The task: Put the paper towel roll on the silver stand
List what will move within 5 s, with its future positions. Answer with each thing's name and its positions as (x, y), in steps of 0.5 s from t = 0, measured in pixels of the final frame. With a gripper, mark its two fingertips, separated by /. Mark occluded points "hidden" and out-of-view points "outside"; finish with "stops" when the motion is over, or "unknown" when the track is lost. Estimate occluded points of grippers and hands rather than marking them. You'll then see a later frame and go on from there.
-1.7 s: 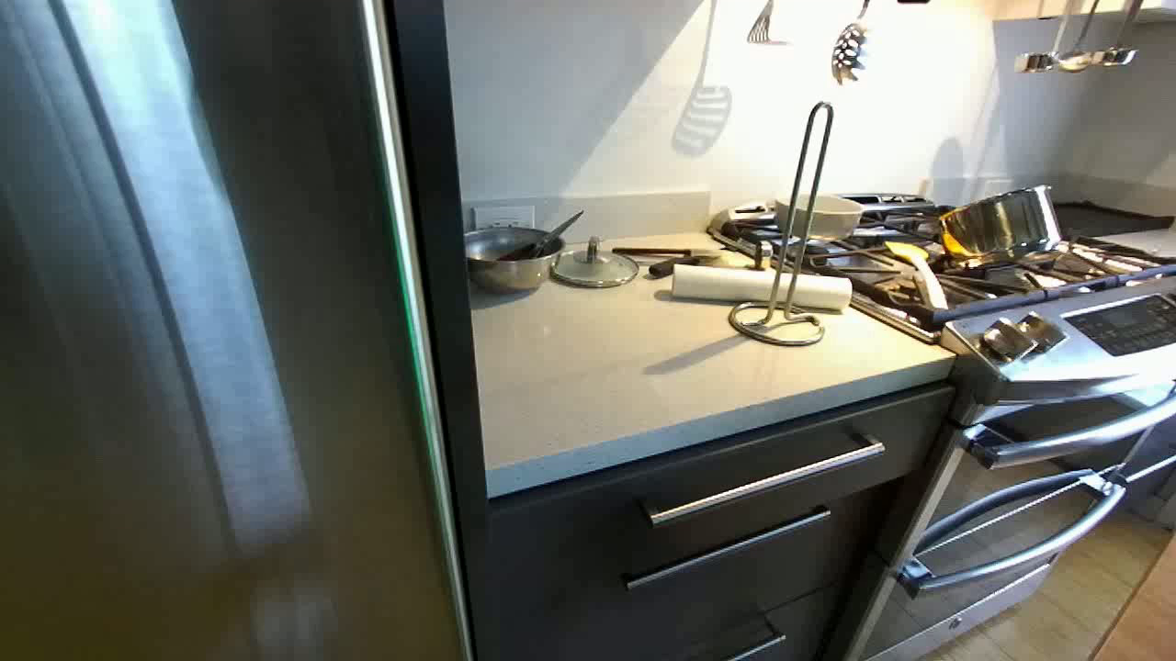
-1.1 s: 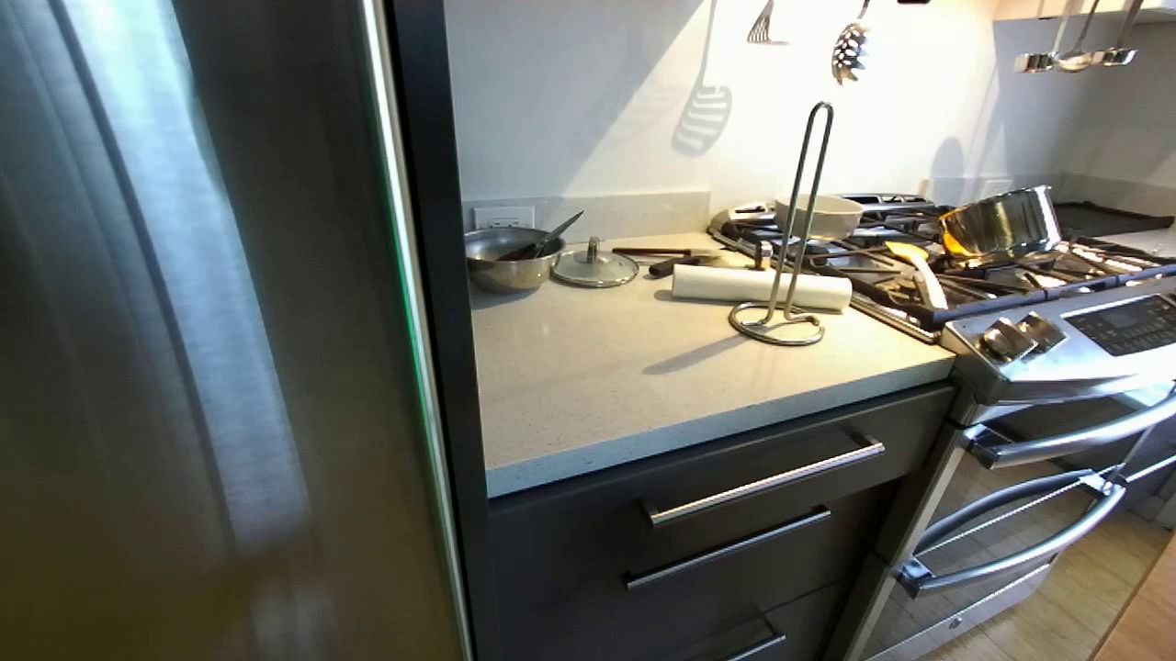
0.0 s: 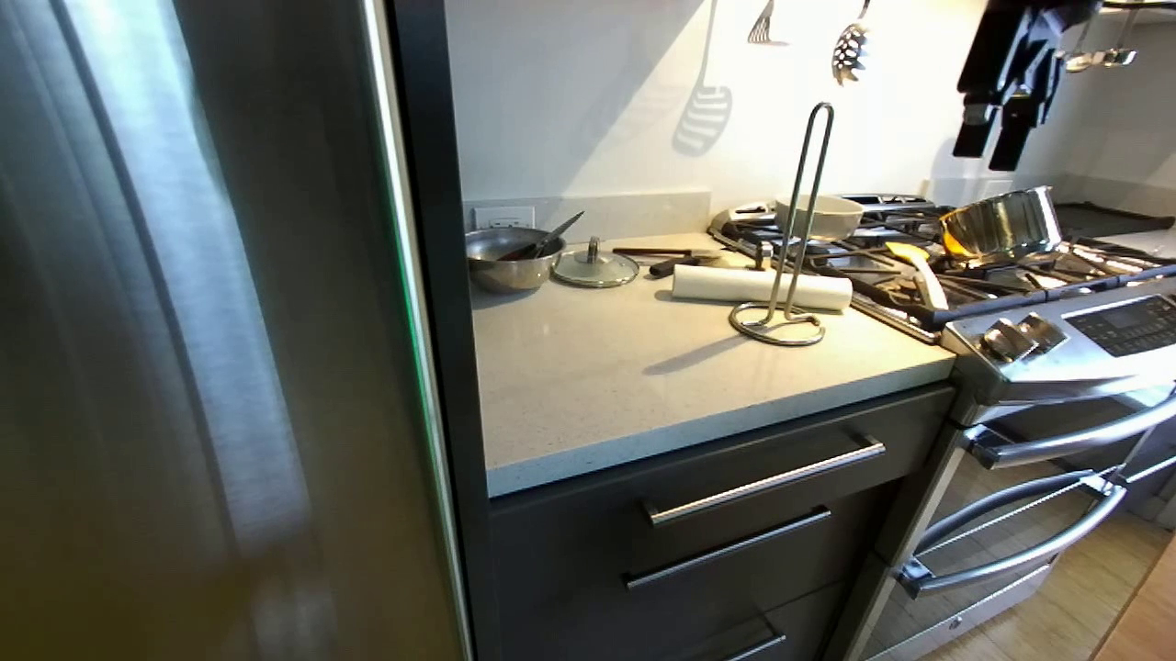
gripper: (1000, 170)/(970, 159) (1016, 185)/(987, 175) (1044, 213)/(1025, 207) (1038, 244)/(1023, 239) (1024, 244)/(1002, 234) (989, 255)/(953, 229) (943, 267)/(905, 237) (899, 273)/(863, 246) (886, 283)/(851, 256) (872, 283)/(838, 258) (865, 289)/(831, 265)

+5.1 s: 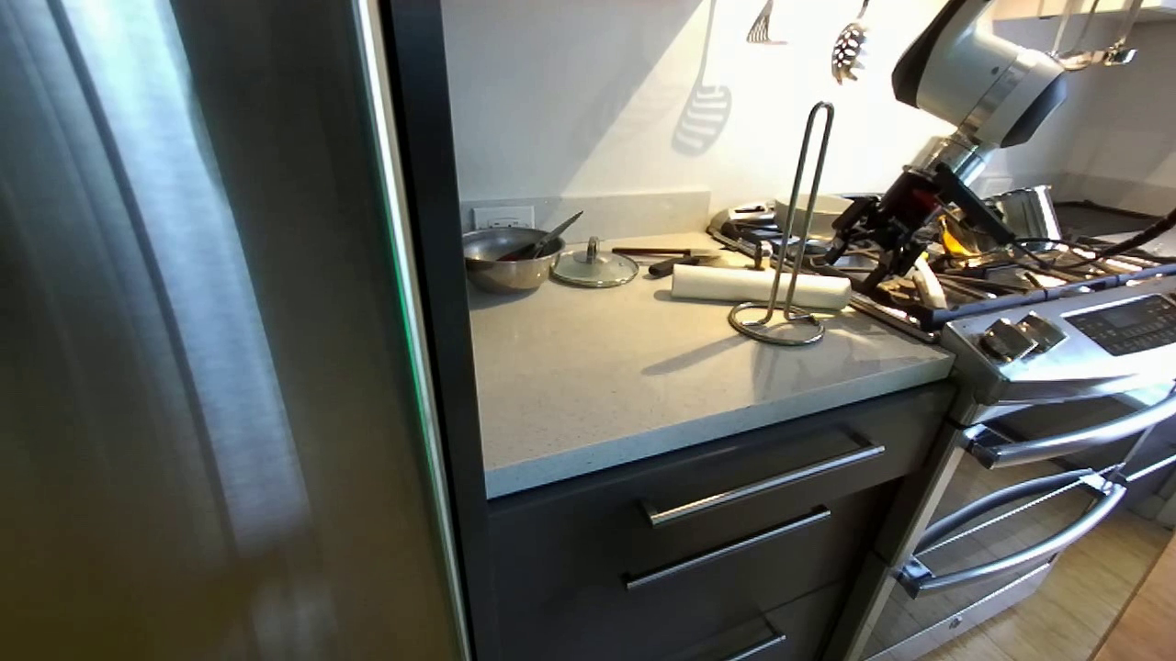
white paper towel roll: (761, 286) (761, 286) (754, 286) (745, 285) (742, 285) (742, 285) (742, 285) (742, 285) (742, 285) (734, 284) (730, 275)
gripper: (865, 289)/(830, 266) (855, 292)/(821, 269) (844, 296)/(816, 276) (835, 276)/(827, 270) (834, 257)/(833, 256) (843, 274)/(823, 259) (843, 288)/(811, 261) (830, 289)/(800, 258) (822, 290)/(794, 255) (806, 291)/(790, 270) (795, 272)/(793, 268)

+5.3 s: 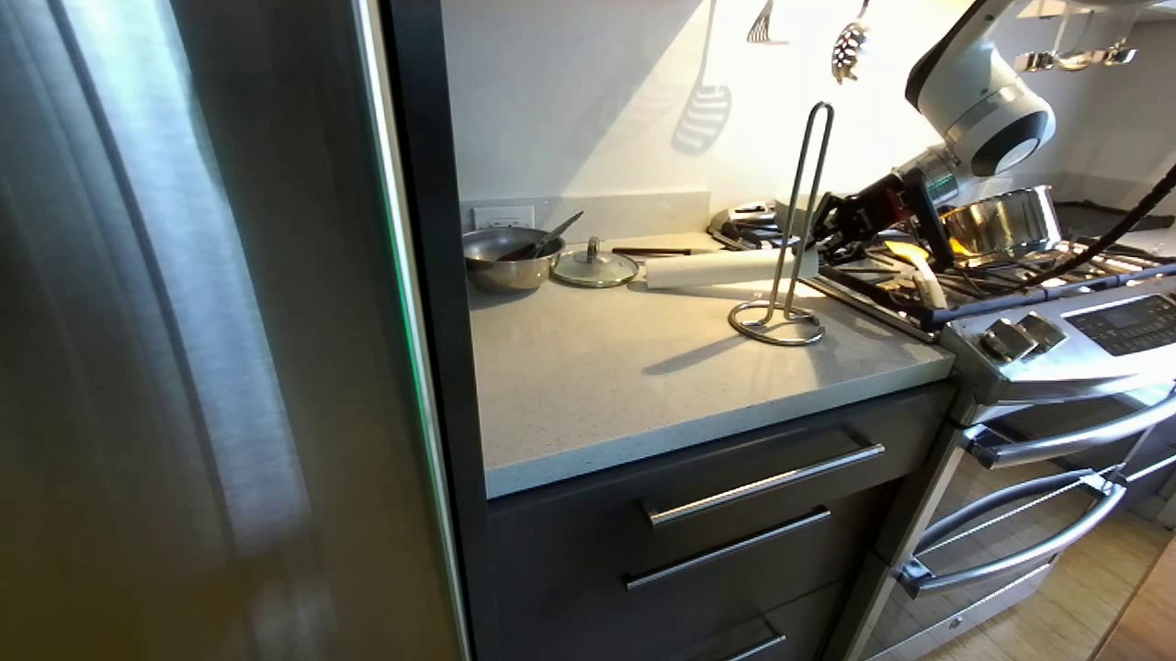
white paper towel roll: (731, 268) (762, 239) (791, 211) (819, 182) (841, 145) (857, 100) (867, 59) (863, 24) (853, 4) (845, 4) (843, 3)
gripper: (796, 259)/(795, 256) (815, 214)/(813, 212) (851, 161)/(849, 159) (880, 109)/(878, 108) (881, 106)/(879, 105) (920, 33)/(918, 32) outside outside outside outside outside

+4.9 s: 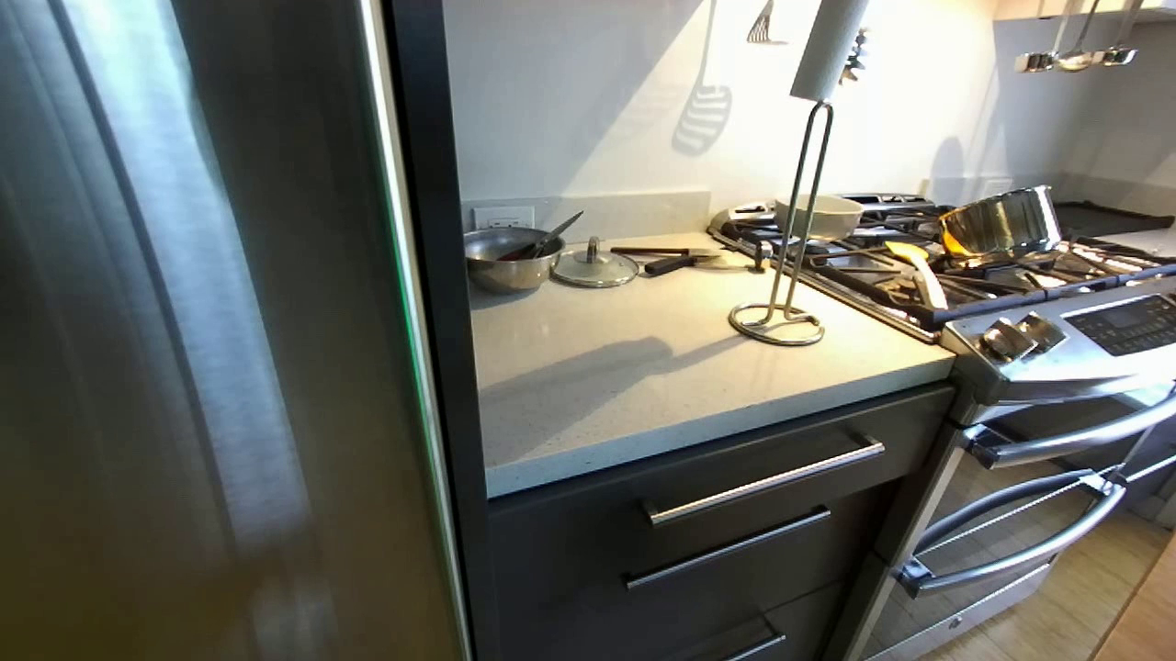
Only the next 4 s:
white paper towel roll: (842, 4) (846, 1) (853, 3) (854, 10) (818, 152) (799, 222) stops

